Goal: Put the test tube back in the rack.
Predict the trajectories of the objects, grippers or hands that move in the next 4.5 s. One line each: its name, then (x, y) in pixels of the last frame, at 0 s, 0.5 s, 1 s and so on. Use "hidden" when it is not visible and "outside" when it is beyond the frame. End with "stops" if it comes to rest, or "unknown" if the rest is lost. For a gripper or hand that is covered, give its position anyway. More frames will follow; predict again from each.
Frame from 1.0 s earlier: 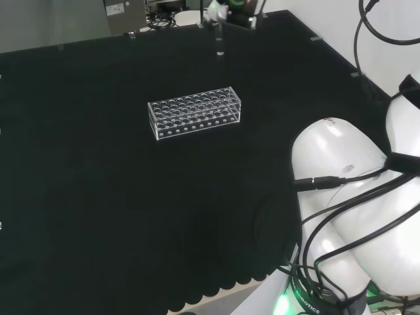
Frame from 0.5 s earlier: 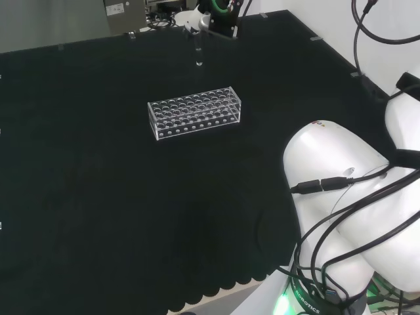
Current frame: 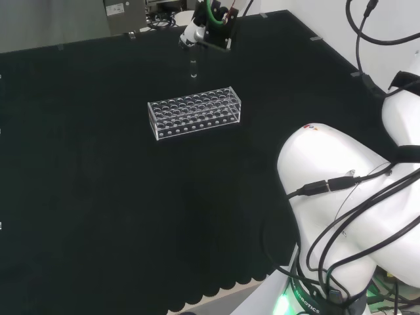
clear test tube: (193, 62) (194, 73) (188, 76) (184, 80) (187, 85) (187, 89) (187, 92) (188, 96) (188, 101) (188, 102)
robot's hand: (183, 44) (183, 56) (179, 59) (174, 64) (177, 68) (177, 72) (178, 75) (179, 81) (179, 89) (177, 91)

